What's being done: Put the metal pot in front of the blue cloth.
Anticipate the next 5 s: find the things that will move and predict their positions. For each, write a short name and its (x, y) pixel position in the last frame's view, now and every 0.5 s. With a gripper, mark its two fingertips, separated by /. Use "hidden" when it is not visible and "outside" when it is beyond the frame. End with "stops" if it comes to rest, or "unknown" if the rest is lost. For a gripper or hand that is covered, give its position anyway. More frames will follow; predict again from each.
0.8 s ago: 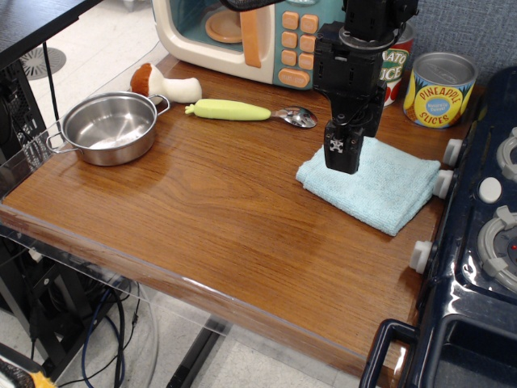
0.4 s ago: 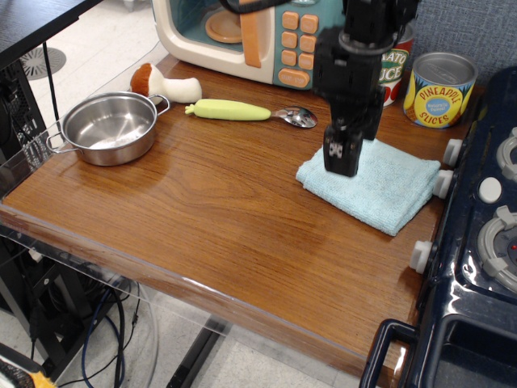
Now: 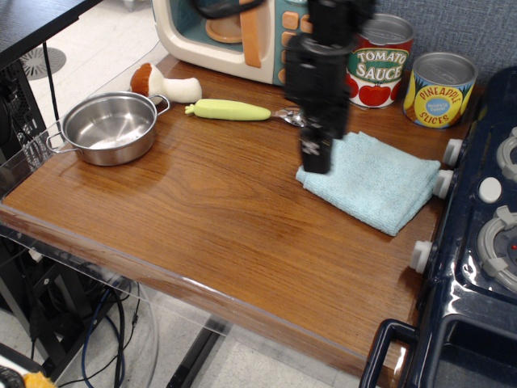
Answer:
metal pot: (109, 129) (109, 129) (109, 129) (109, 129) (110, 127) (113, 122) (120, 117) (151, 113) (205, 146) (267, 219) (296, 255)
black robot gripper: (316, 171)/(337, 137) (222, 138)/(230, 107) (159, 128)/(155, 99) (142, 152)/(127, 123) (132, 163)/(114, 138) (133, 155)/(124, 140) (136, 142)/(131, 133) (159, 149)/(155, 139) (204, 202)/(204, 188) (261, 292)/(265, 269) (289, 333)/(299, 298)

